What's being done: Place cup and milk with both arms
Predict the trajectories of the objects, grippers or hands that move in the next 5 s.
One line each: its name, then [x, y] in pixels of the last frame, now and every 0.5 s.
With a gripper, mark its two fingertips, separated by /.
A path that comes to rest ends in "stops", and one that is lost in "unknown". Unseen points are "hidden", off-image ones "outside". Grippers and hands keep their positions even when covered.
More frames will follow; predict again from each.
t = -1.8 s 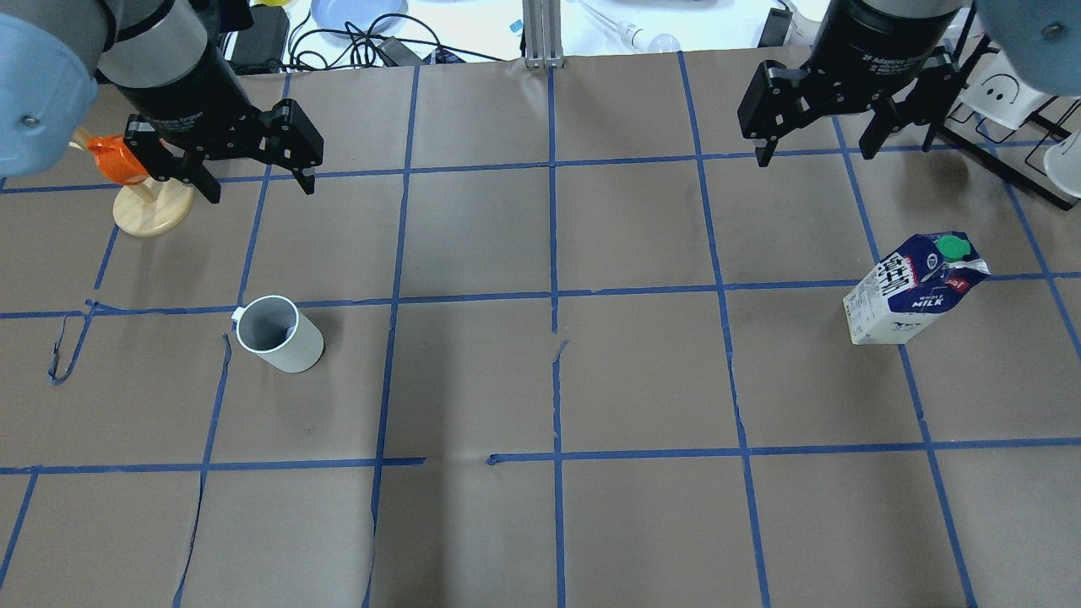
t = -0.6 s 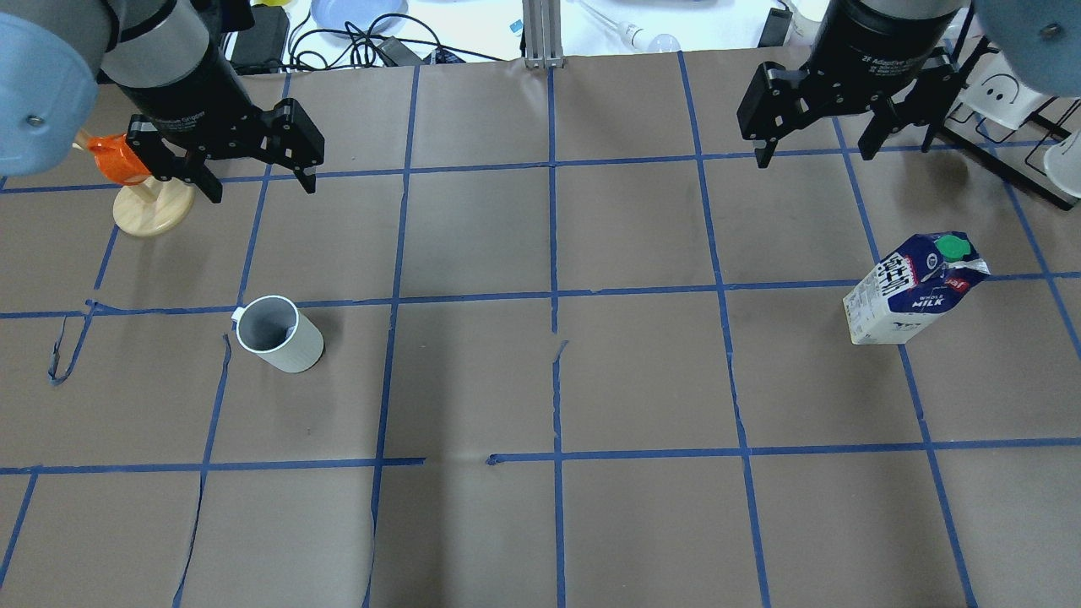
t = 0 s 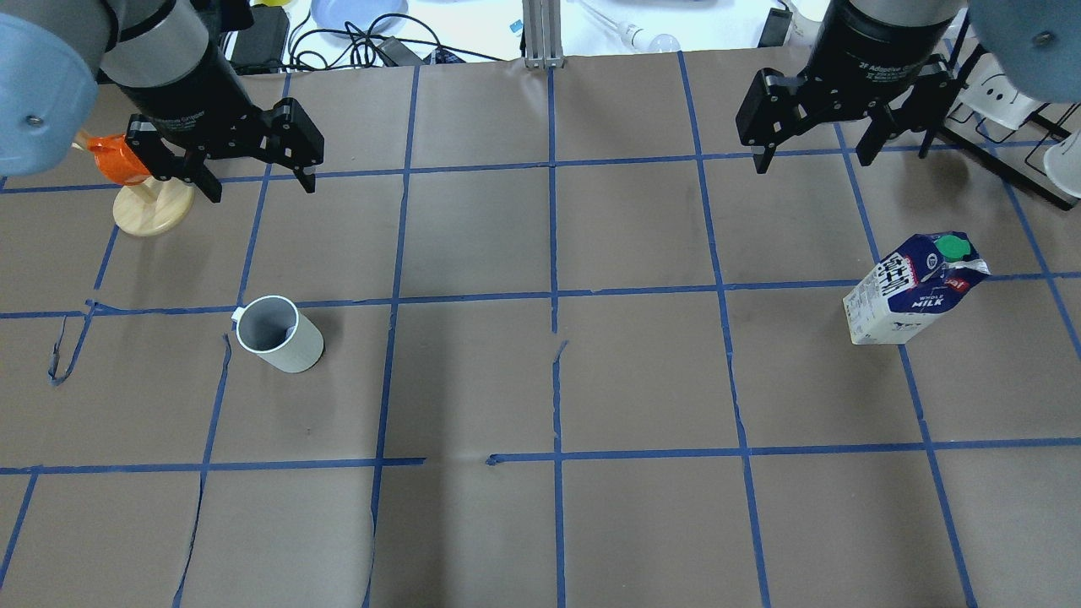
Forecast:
robot's left gripper: [223, 196]/[309, 186] [224, 197]/[309, 187] [220, 197]/[306, 188] [202, 198]/[287, 186] [153, 250]/[232, 228] [153, 312]/[224, 286] [181, 343]/[247, 318] [199, 356]/[263, 331] [211, 364]/[271, 340] [224, 361]/[269, 342] [252, 338]/[256, 336]

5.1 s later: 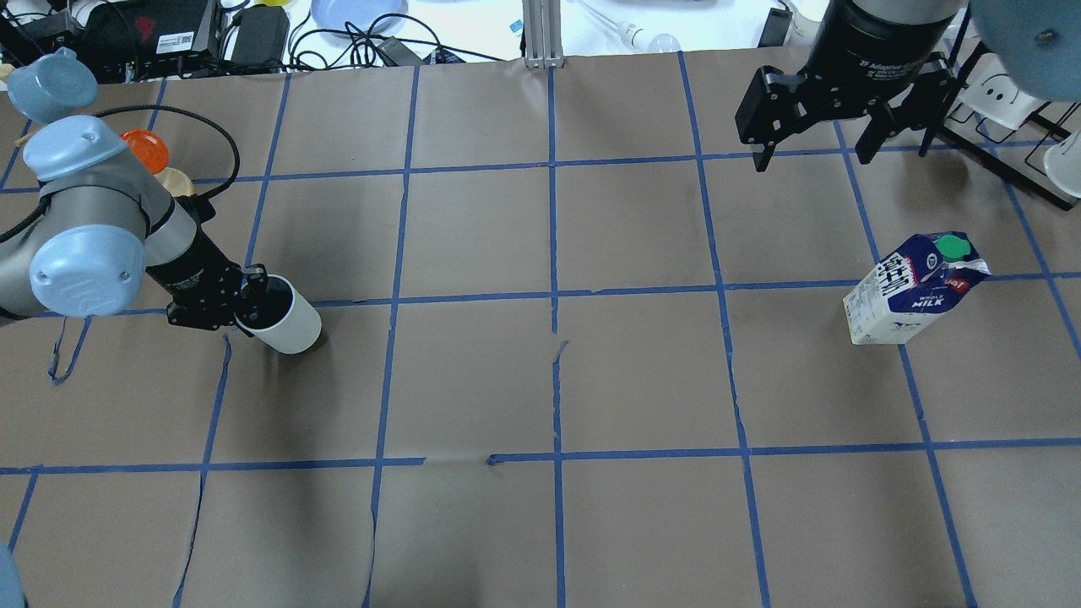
white mug: [277, 314] [322, 252] [367, 189] [445, 172] [510, 177] [534, 192] [540, 202] stops
robot's left gripper: [253, 324]/[256, 322] [283, 244]/[286, 242] [344, 197]/[347, 195] [429, 192]/[431, 190] [495, 199]/[497, 197] [524, 216]/[526, 213] [536, 223]/[537, 220] [514, 224]/[541, 185] [423, 170]/[473, 127] [283, 121]/[356, 97] [222, 137]/[300, 121]
robot's right gripper: [762, 163]/[857, 157] [762, 164]/[856, 157] [762, 164]/[856, 158] [761, 165]/[855, 158] [761, 166]/[855, 159] [762, 165]/[856, 158] [761, 166]/[855, 159] [764, 167]/[857, 160] [824, 170]/[914, 169] [892, 188]/[975, 186] [910, 228]/[985, 222]

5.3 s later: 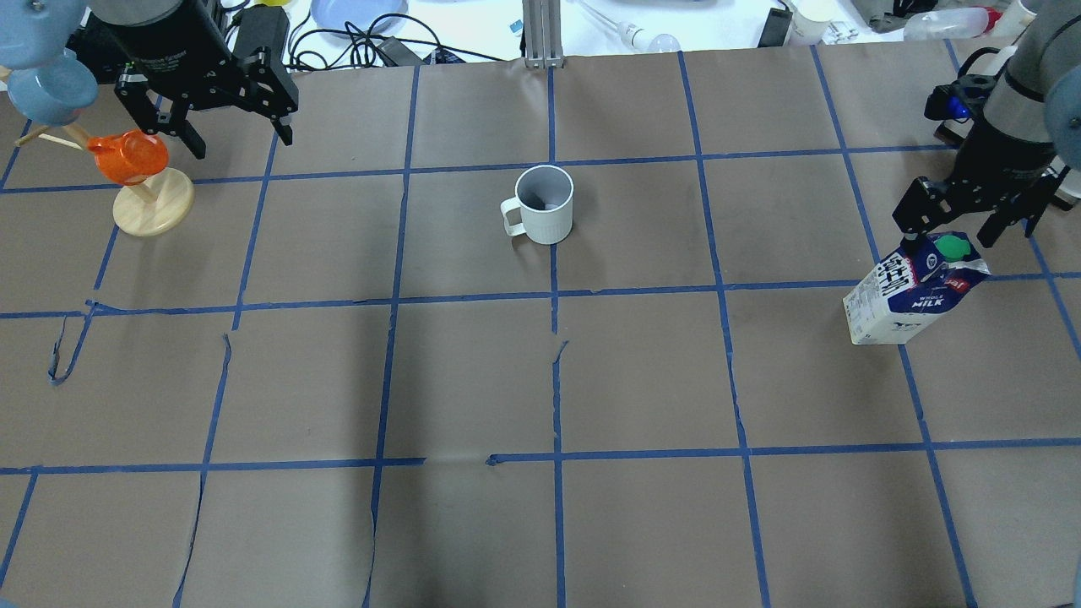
blue and white milk carton: [912, 289] [914, 288] [902, 266] [835, 203] [756, 168] [681, 158] [645, 171] [625, 192] [615, 203] stops
robot's left gripper: [205, 153]/[285, 140] [197, 170]/[280, 157] [215, 188]/[297, 176] [220, 192]/[302, 182] [220, 198]/[302, 188] [220, 199]/[302, 189] [221, 200]/[302, 190] [221, 201]/[302, 191] [225, 209]/[306, 199] [223, 188]/[304, 177] [217, 174]/[299, 160]
robot's right gripper: [911, 247]/[984, 240] [927, 267]/[974, 261] [930, 249]/[961, 244] [844, 178]/[875, 171] [748, 140]/[776, 135] [673, 135]/[701, 133] [626, 147]/[655, 146] [603, 167]/[632, 166] [587, 170]/[648, 168] [594, 145]/[667, 144] [640, 160]/[724, 156]

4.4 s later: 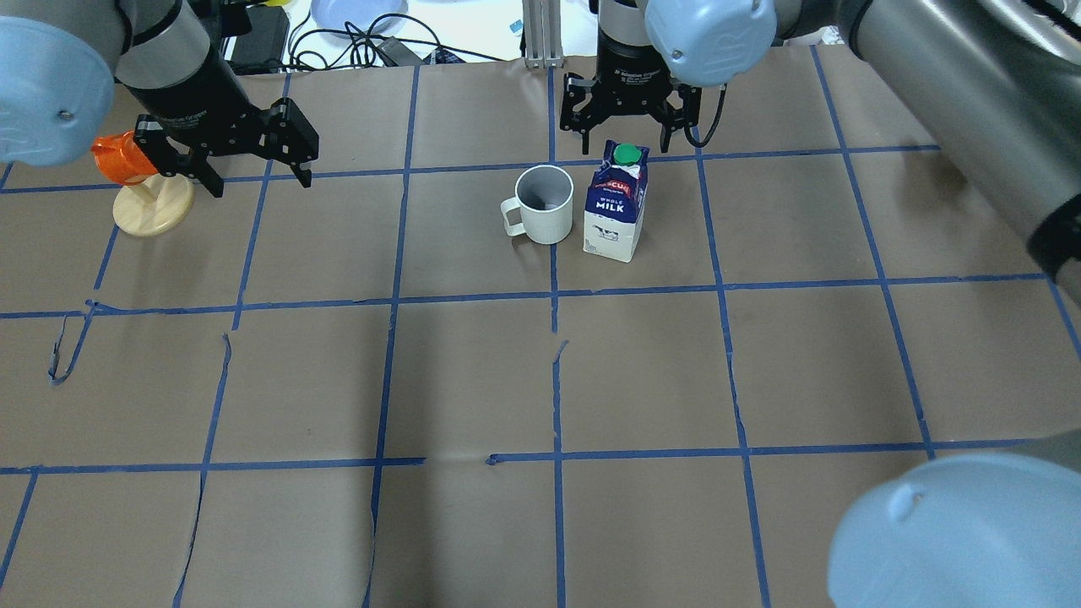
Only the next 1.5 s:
robot's left gripper: [224, 191]/[305, 181] [218, 174]/[300, 161] stops
robot's right gripper: [591, 148]/[663, 147] [631, 152]/[713, 149] [698, 185]/[782, 177] [736, 169]/[828, 162]

